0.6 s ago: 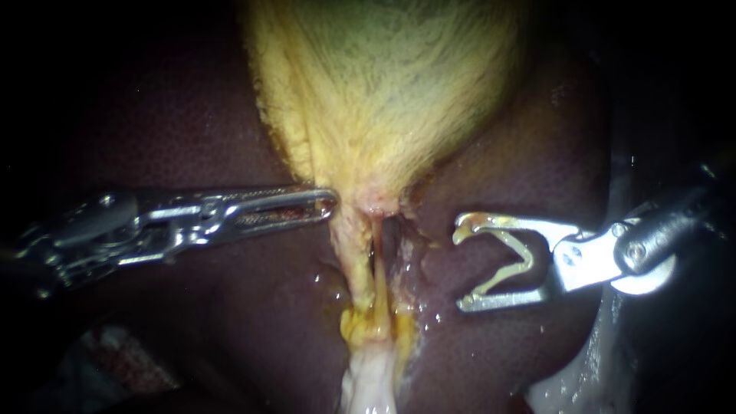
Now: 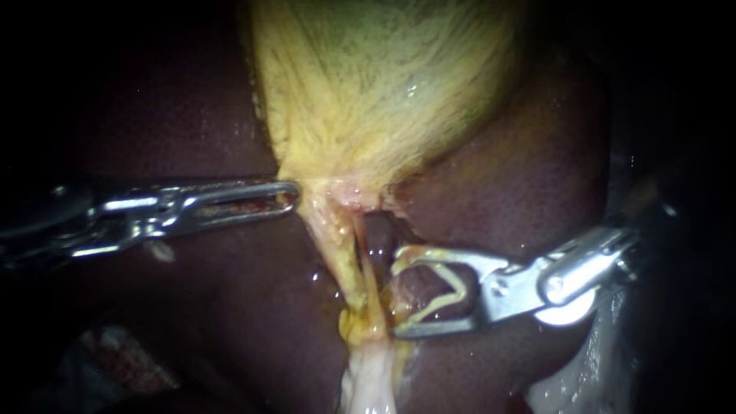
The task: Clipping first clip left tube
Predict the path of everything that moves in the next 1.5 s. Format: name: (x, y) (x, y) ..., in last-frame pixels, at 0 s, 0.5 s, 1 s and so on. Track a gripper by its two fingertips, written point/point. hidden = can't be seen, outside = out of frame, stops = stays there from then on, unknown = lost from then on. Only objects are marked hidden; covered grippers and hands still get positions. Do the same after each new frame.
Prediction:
pale yellow surgical clip: (427, 294) (371, 302) (367, 293) (345, 310)
thick pale duct tube: (338, 255) (320, 250) (320, 253) (329, 253)
left gripper: (299, 192)/(297, 202) (276, 190)/(273, 200) (275, 193)/(273, 204) (299, 183)/(297, 195)
right gripper: (396, 254)/(393, 332) (343, 267)/(342, 339) (343, 258)/(342, 327) (323, 275)/(319, 343)

